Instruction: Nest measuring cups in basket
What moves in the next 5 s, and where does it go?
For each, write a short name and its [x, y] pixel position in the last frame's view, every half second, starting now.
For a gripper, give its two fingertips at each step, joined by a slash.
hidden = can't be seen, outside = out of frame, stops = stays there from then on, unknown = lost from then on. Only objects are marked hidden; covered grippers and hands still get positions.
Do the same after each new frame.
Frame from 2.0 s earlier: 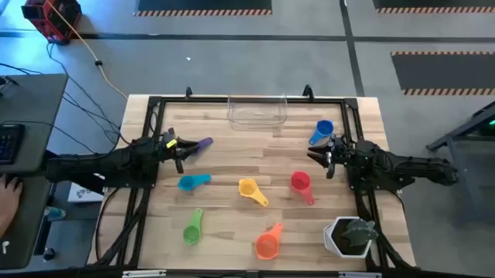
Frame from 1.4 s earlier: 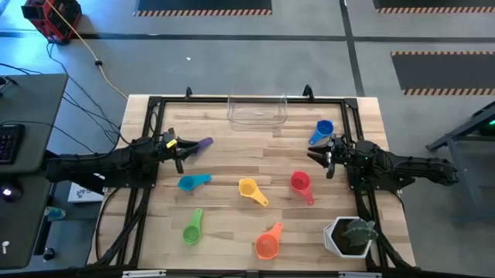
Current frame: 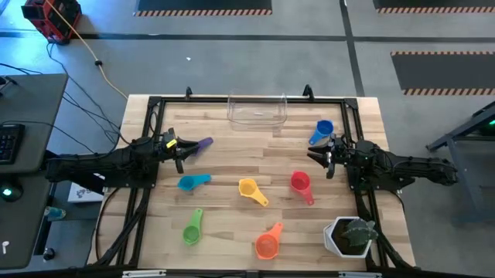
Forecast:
robot's left gripper: [198, 144]/[199, 147] [198, 144]/[199, 147] [198, 144]/[199, 147] [198, 144]/[199, 147] [198, 144]/[199, 146] [195, 134]/[195, 136] [188, 127]/[188, 128] [187, 122]/[187, 124] [189, 130]/[189, 132] stops
robot's right gripper: [307, 154]/[307, 149] [307, 154]/[307, 149] [307, 154]/[307, 149] [307, 154]/[307, 149] [307, 154]/[307, 149] [309, 145]/[309, 142] [328, 125]/[327, 122] [310, 125]/[311, 122] [290, 156]/[294, 154] [288, 181]/[292, 178] [292, 189]/[296, 186]

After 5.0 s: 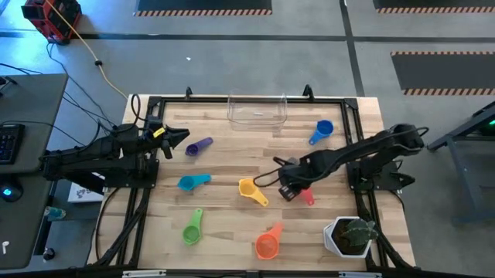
red measuring cup: [302, 186] [302, 186] [298, 189] [275, 194] [269, 207] [268, 221] [267, 236] [267, 239] stops
robot's left gripper: [189, 130]/[190, 132] [189, 130]/[190, 132] [189, 130]/[189, 132] [189, 132]/[189, 133] [189, 138]/[190, 138] [187, 141]/[188, 140] stops
robot's right gripper: [292, 189]/[296, 186] [295, 193]/[299, 189] [292, 192]/[293, 191] [274, 201]/[274, 201] [273, 213]/[273, 212] [273, 231]/[273, 231] [276, 240]/[276, 240] [274, 240]/[274, 240] [277, 244]/[277, 244] [278, 244]/[277, 244] [275, 239]/[272, 238]

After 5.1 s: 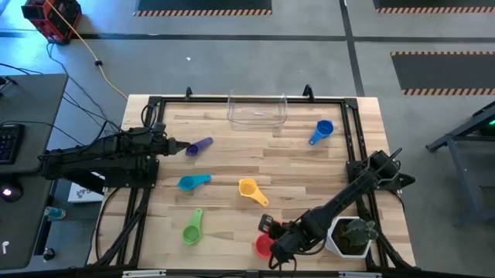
robot's left gripper: [189, 144]/[190, 144] [190, 149]/[191, 150] [190, 151]/[191, 152] [190, 150]/[191, 151] [189, 147]/[190, 148] [188, 143]/[190, 144] [189, 132]/[190, 134] [187, 129]/[189, 131] stops
robot's right gripper: [273, 235]/[269, 233] [253, 218]/[253, 214] [245, 179]/[248, 175] [269, 142]/[272, 139] [302, 124]/[305, 122] [309, 120]/[312, 119] [308, 116]/[313, 114] [306, 120]/[313, 119] [315, 125]/[322, 124] stops

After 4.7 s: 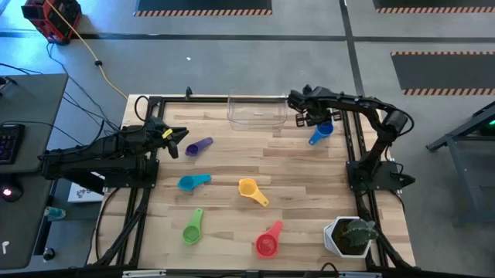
blue measuring cup: [322, 131] [322, 132] [322, 133] [322, 136] [317, 148] [298, 165] [276, 178] [269, 194] [267, 217] [264, 231] [267, 238]
robot's left gripper: [187, 129]/[189, 131] [186, 127]/[188, 129] [186, 127]/[187, 129] [185, 126]/[187, 128] [186, 128]/[188, 128] [191, 141]/[192, 142] [193, 143]/[193, 143] [198, 144]/[199, 144] [201, 149]/[202, 148] stops
robot's right gripper: [317, 123]/[324, 122] [317, 128]/[322, 127] [317, 130]/[318, 130] [313, 133]/[313, 133] [309, 144]/[309, 144] [289, 169]/[289, 169] [270, 183]/[270, 183] [274, 203]/[273, 203] [269, 224]/[269, 224] [272, 238]/[271, 238] [275, 245]/[275, 245]

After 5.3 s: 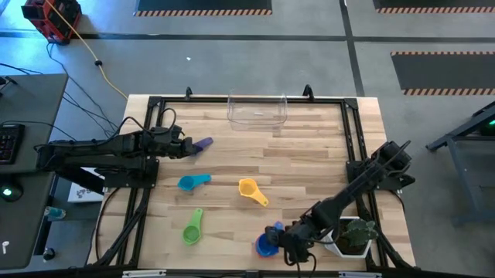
robot's right gripper: [276, 245]/[276, 245] [275, 243]/[275, 243] [274, 245]/[274, 244] [275, 246]/[274, 246] [277, 246]/[273, 246] [266, 227]/[263, 225] [253, 204]/[253, 200] [248, 183]/[250, 180] [252, 182]/[254, 180] stops

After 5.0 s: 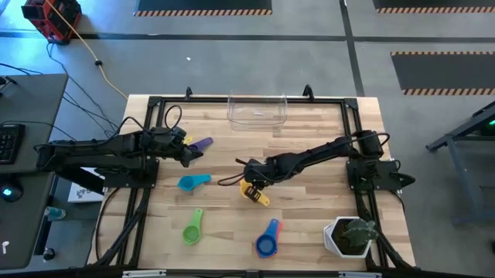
yellow measuring cup: [254, 192] [252, 202] [265, 232] [266, 236] [268, 240] stops
robot's left gripper: [201, 153]/[203, 154] [201, 153]/[203, 154] [201, 150]/[203, 150] [201, 150]/[202, 150] [201, 150]/[202, 150] [200, 151]/[201, 151] [201, 156]/[202, 156] [200, 160]/[200, 160] [191, 181]/[193, 182] [183, 202]/[185, 204] [182, 222]/[184, 224]
robot's right gripper: [253, 182]/[253, 182] [245, 193]/[245, 193] [256, 228]/[256, 228] [260, 236]/[260, 236] [262, 239]/[261, 239] [261, 238]/[258, 236] [252, 222]/[251, 219] [246, 201]/[246, 198] [244, 182]/[245, 179] [244, 174]/[245, 171] [246, 176]/[247, 173]

